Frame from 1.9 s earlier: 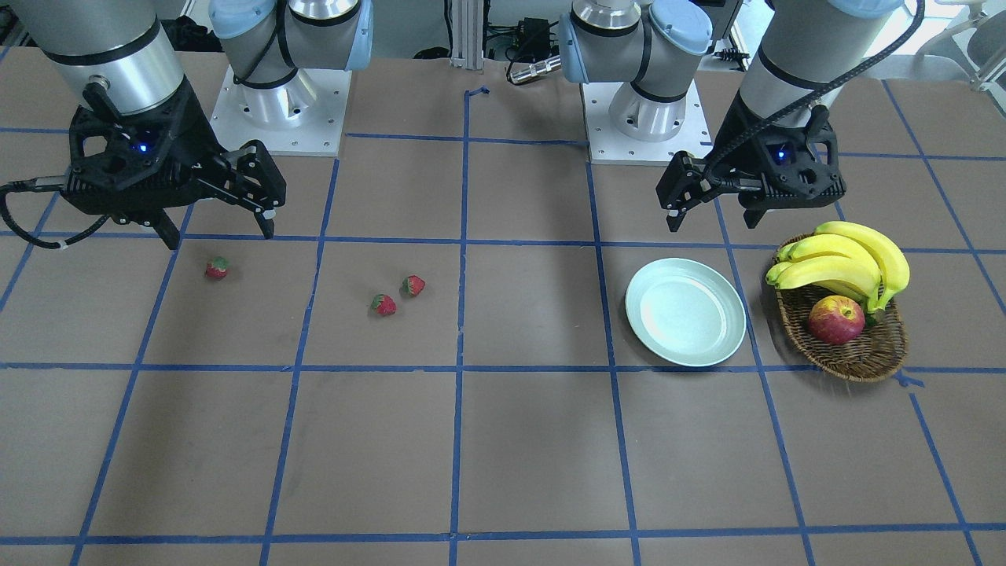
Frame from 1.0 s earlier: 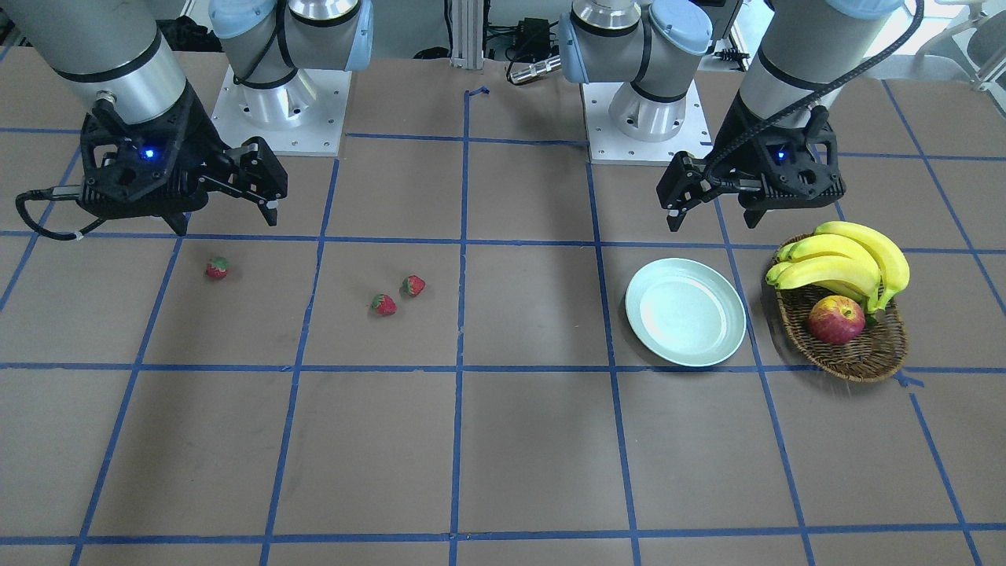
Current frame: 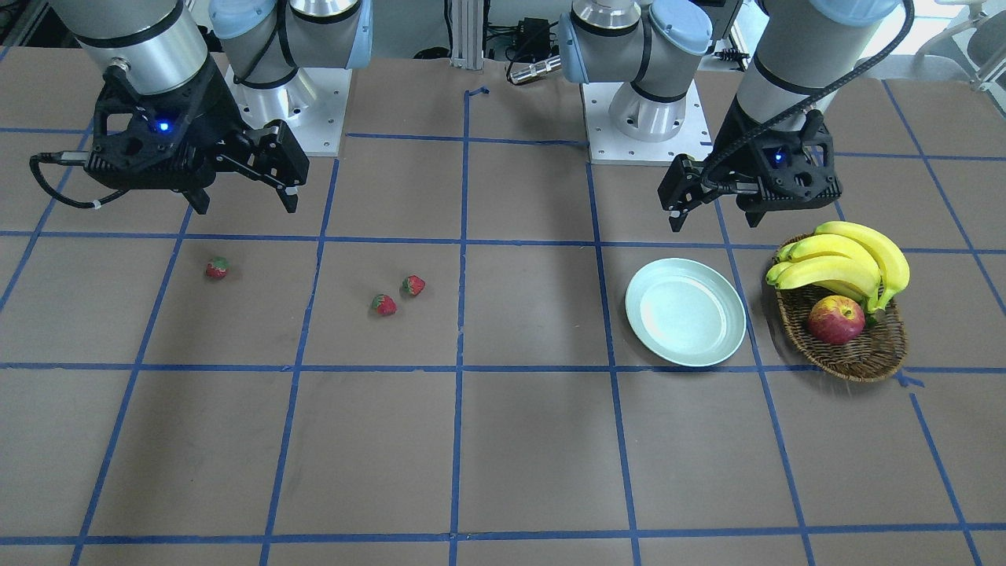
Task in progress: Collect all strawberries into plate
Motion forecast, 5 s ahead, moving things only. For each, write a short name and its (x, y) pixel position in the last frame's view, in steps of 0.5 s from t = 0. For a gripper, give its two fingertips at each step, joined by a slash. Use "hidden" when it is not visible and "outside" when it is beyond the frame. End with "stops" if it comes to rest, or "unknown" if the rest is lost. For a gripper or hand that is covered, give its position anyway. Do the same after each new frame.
robot's right gripper: (290, 206)/(209, 207) (327, 207)/(252, 194) (405, 233)/(352, 198) (438, 278)/(400, 241) (423, 283)/(392, 248) (424, 298)/(394, 266) (425, 299)/(407, 280) (433, 298)/(420, 288) (509, 289)/(491, 289) (533, 300)/(516, 302) (536, 300)/(508, 306)

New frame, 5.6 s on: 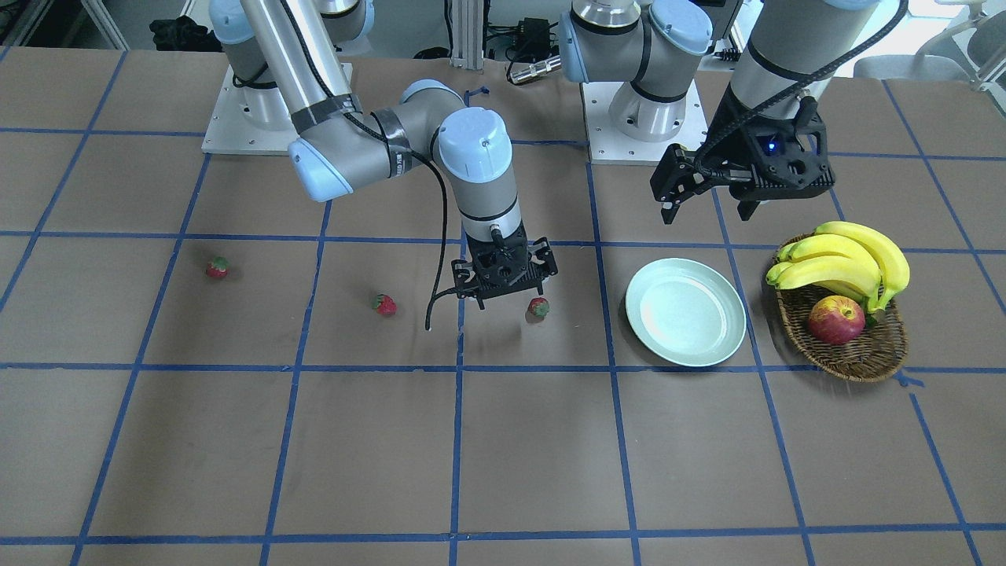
red strawberry: (383, 305) hidden hidden hidden hidden hidden hidden (504, 286) (503, 293) stops
robot's right gripper: (514, 299)/(458, 310) (412, 319)/(352, 330) (388, 302)/(334, 320) (406, 292)/(355, 313) (408, 290)/(368, 309) (398, 302)/(381, 309) (479, 282)/(461, 288) (514, 283)/(496, 285) (523, 293)/(477, 292) (396, 303)/(336, 296) (257, 303)/(198, 283)

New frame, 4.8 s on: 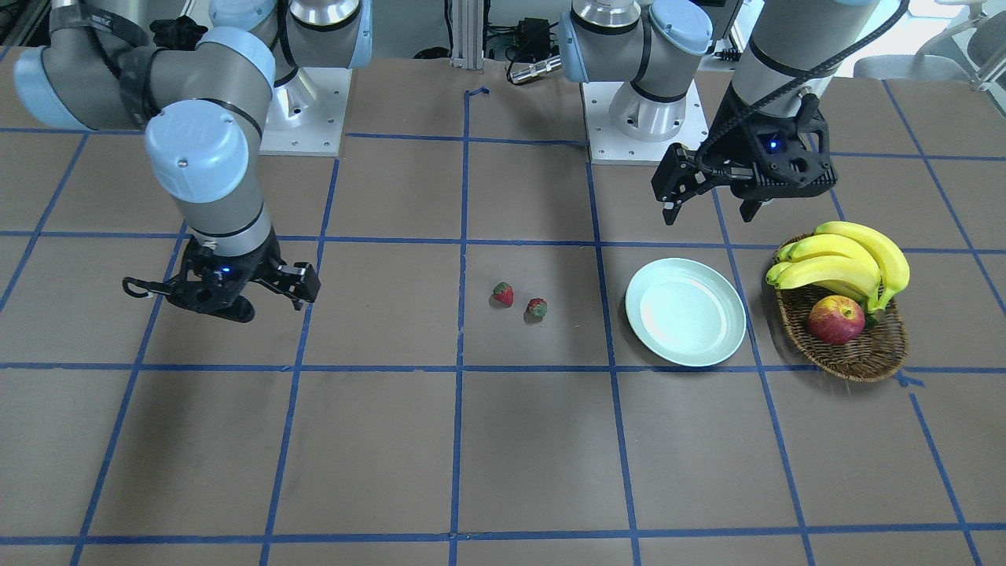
red strawberry: hidden hidden (217, 267) hidden hidden hidden hidden hidden (343, 274) hidden hidden
robot's right gripper: (301, 304)/(239, 289) (221, 301)/(168, 276) (209, 298)/(164, 271) (225, 291)/(185, 265) (232, 286)/(196, 263) (234, 283)/(214, 271) (234, 278)/(220, 269) (278, 276)/(260, 272) (398, 288)/(378, 290) (495, 321)/(476, 323) (514, 333)/(495, 336)

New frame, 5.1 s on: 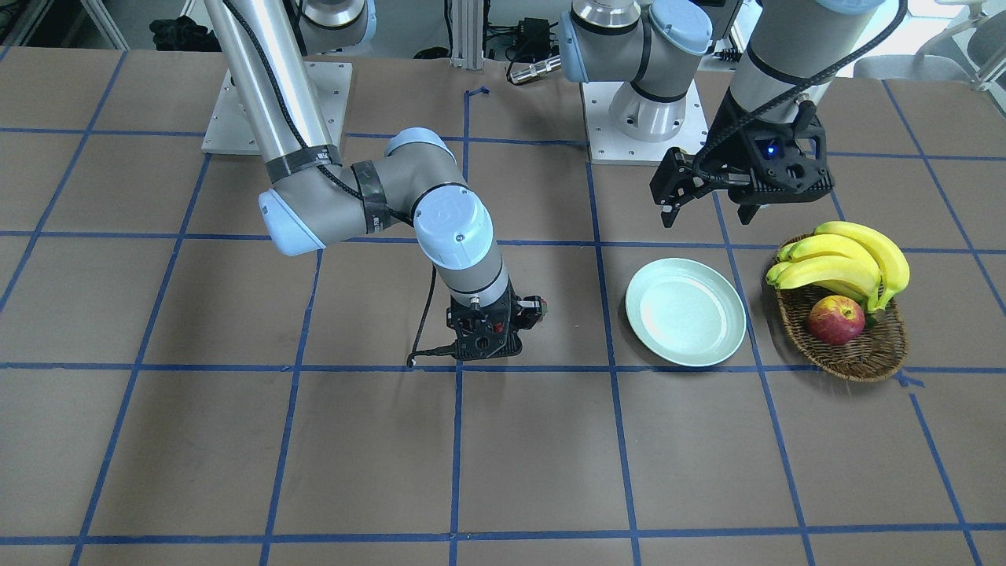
robot's left gripper: (739, 218)/(669, 222) (739, 219)/(669, 223) (738, 219)/(669, 223) (739, 219)/(669, 223) (740, 219)/(670, 223) (742, 224)/(673, 228) (697, 256)/(631, 257) (616, 294)/(556, 291) (561, 315)/(504, 311) (534, 337)/(480, 333) (527, 342)/(476, 339)
robot's right gripper: (515, 333)/(496, 335) (512, 327)/(494, 329) (527, 323)/(480, 325) (493, 306)/(436, 309) (333, 272)/(266, 279) (255, 207)/(174, 216) (291, 151)/(205, 165) (297, 165)/(211, 177) (295, 186)/(207, 198) (286, 178)/(196, 189) (284, 176)/(194, 186)

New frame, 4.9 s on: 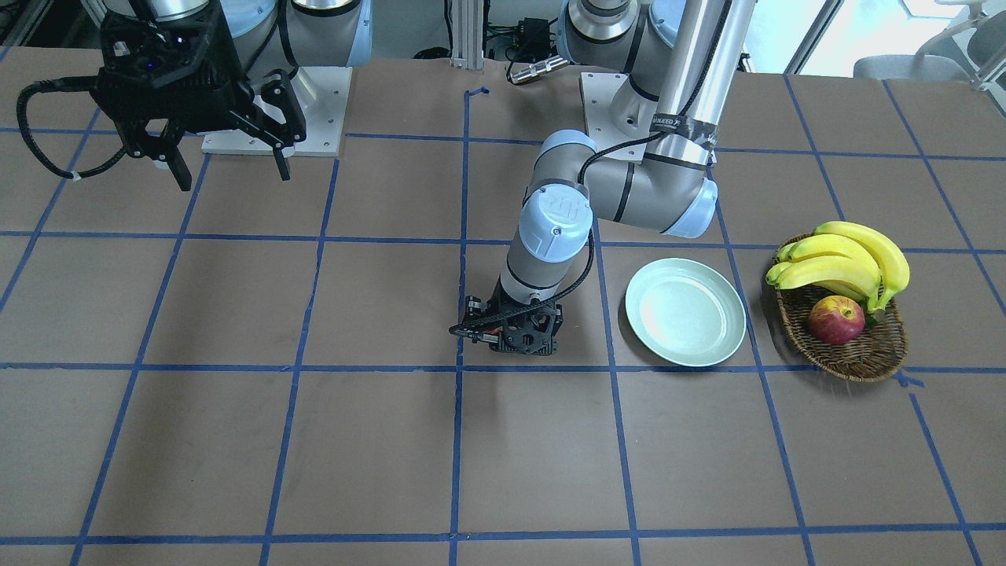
red strawberry: (495, 332) hidden hidden hidden hidden (692, 328) (690, 305) (687, 281) hidden hidden (687, 278)
robot's left gripper: (527, 342)/(475, 339) (524, 338)/(480, 335) (504, 339)/(486, 337) (536, 345)/(517, 344) (660, 342)/(639, 344) (723, 324)/(704, 326) (726, 312)/(704, 316) (744, 317)/(692, 327) (670, 328)/(616, 335) (592, 316)/(539, 324) (569, 306)/(520, 311)

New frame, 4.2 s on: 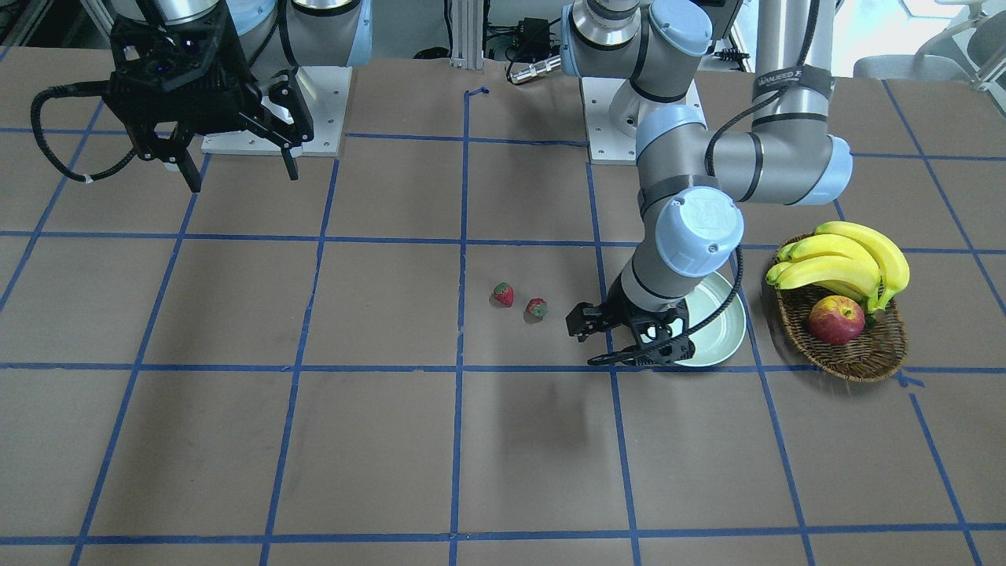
red strawberry: (536, 310) (536, 310) (536, 310) hidden hidden hidden hidden hidden (718, 335) stops
robot's left gripper: (626, 326)/(572, 334) (574, 308)/(524, 314) (565, 304)/(520, 309) (550, 307)/(533, 309) (587, 324)/(568, 327) (677, 328)/(657, 330) (697, 316)/(677, 318) (708, 309)/(677, 314) (738, 309)/(683, 319) (682, 311)/(626, 318) (596, 301)/(543, 313)

